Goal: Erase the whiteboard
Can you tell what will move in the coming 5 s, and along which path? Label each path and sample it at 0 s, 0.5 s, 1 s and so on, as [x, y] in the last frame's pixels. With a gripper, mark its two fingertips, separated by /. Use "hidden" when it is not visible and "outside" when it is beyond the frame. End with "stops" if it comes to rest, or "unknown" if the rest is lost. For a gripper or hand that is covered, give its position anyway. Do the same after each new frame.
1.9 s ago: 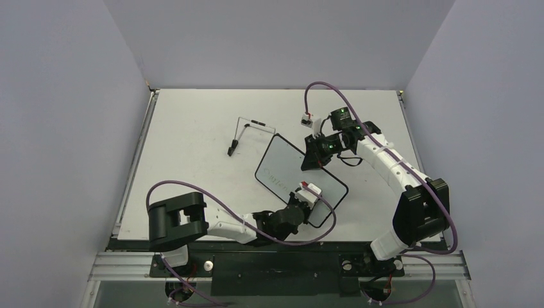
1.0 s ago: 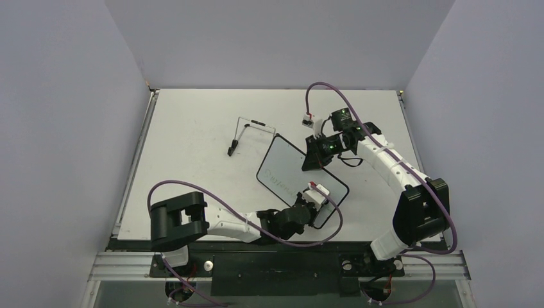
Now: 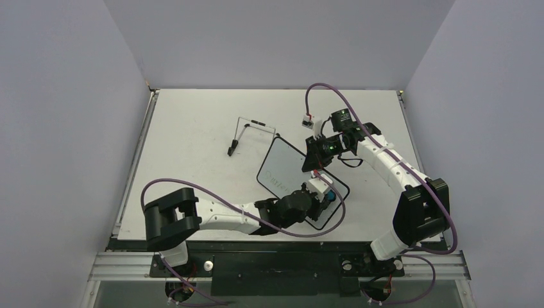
black-framed whiteboard: [303, 183] [303, 184] [304, 183] [304, 182] [304, 178] [306, 180] [306, 179] [306, 180] [305, 184] [306, 188] [308, 193]
blue eraser: [329, 196] [325, 210] [341, 206] [332, 213] [329, 206] [338, 205] [329, 190] [325, 187] [324, 202] [289, 192] [258, 187]
robot's left gripper: [324, 197]/[328, 200] [321, 212]/[324, 216] [338, 207]/[340, 211] [327, 214]/[330, 218] [322, 210]/[324, 213] [331, 206]/[333, 209] [327, 195]/[330, 198] [321, 184]/[325, 187] [326, 208]/[329, 211] [289, 194]/[292, 196] [254, 187]/[258, 189]
robot's right gripper: [302, 170]/[303, 169] [303, 170]/[304, 170] [303, 169]/[304, 169] [304, 169]/[304, 168] [303, 165]/[304, 165] [305, 165]/[306, 164] [305, 167]/[306, 166] [306, 167]/[307, 167] [304, 169]/[305, 169] [304, 175]/[305, 174] [305, 181]/[306, 180]

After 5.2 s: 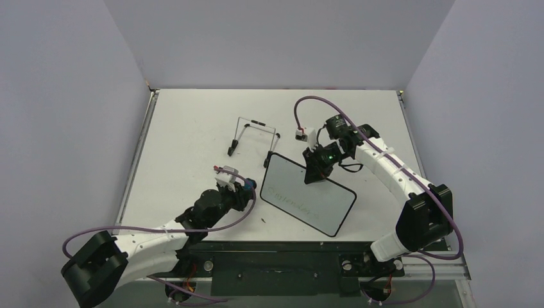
blue eraser: [250, 185] [259, 185] [263, 185] [260, 184] [256, 184] [265, 190] [256, 185] [259, 187] [256, 185] [258, 187] hidden
robot's left gripper: [249, 188]/[253, 190] [261, 192]/[265, 194] [256, 183]/[260, 185] [263, 190]/[267, 191] [253, 187]/[257, 188] [261, 193]/[265, 194] [253, 189]/[257, 190] [255, 191]/[259, 192] [254, 190]/[258, 191] [250, 188]/[254, 189] [258, 191]/[262, 192]

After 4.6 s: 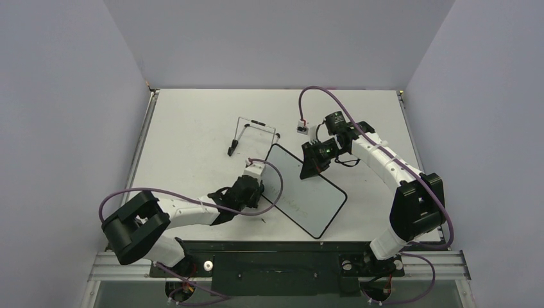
blue eraser: [259, 188] hidden hidden [249, 182] [260, 180] [270, 185] [266, 183] [272, 190] [266, 186] [269, 183] [276, 186]
robot's left gripper: [255, 192]/[258, 194] [255, 189]/[258, 190] [241, 188]/[245, 188] [251, 193]/[255, 194] [259, 184]/[262, 185] [270, 187]/[274, 189] [258, 181]/[261, 182] [269, 190]/[273, 193] [264, 189]/[267, 191] [266, 184]/[270, 186] [279, 191]/[282, 194]

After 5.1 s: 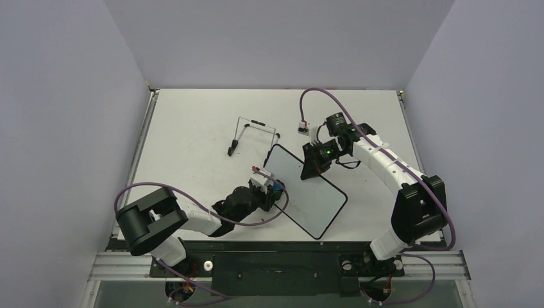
blue eraser: [278, 187] [272, 186] [267, 185] [274, 193] [272, 189] [271, 189] [274, 191] stops
robot's left gripper: [276, 188]/[279, 191] [270, 189]/[273, 192] [265, 189]/[269, 191] [272, 195]/[275, 198] [269, 191]/[272, 193] [269, 191]/[272, 193] [270, 191]/[273, 193] stops

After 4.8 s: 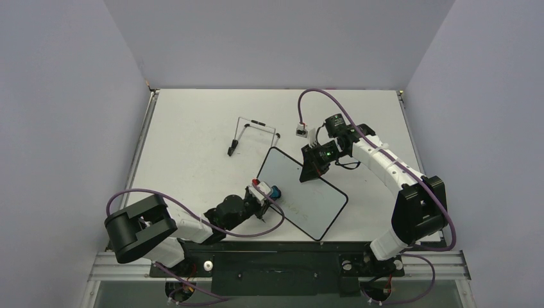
blue eraser: [275, 193] [274, 194] [273, 194] [274, 195] [279, 197] [283, 198] [285, 197] [281, 193] stops
robot's left gripper: [272, 193]/[275, 196] [276, 197]/[279, 200] [272, 193]/[275, 196] [276, 198]/[278, 202] [272, 194]/[275, 198] [281, 198]/[284, 201] [281, 196]/[283, 199] [279, 194]/[282, 196] [282, 202]/[285, 205] [271, 193]/[274, 195] [272, 194]/[275, 196]

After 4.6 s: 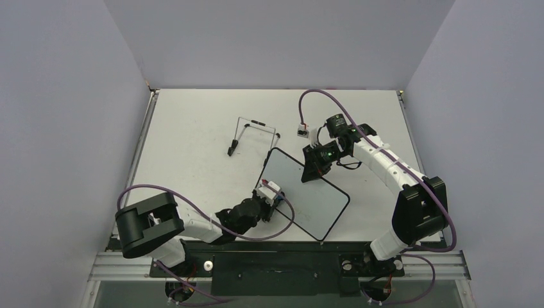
blue eraser: [279, 197] [278, 194] [278, 191] [280, 191] [286, 195] [291, 198] [293, 198] [285, 189] [289, 195] [290, 198] [286, 194]
robot's left gripper: [275, 197]/[278, 199] [270, 193]/[273, 195] [277, 196]/[280, 198] [285, 202]/[288, 205] [280, 194]/[283, 197] [275, 191]/[278, 193] [290, 199]/[293, 202] [282, 190]/[286, 192] [284, 192]/[287, 194] [293, 204]/[296, 207] [281, 194]/[285, 196]

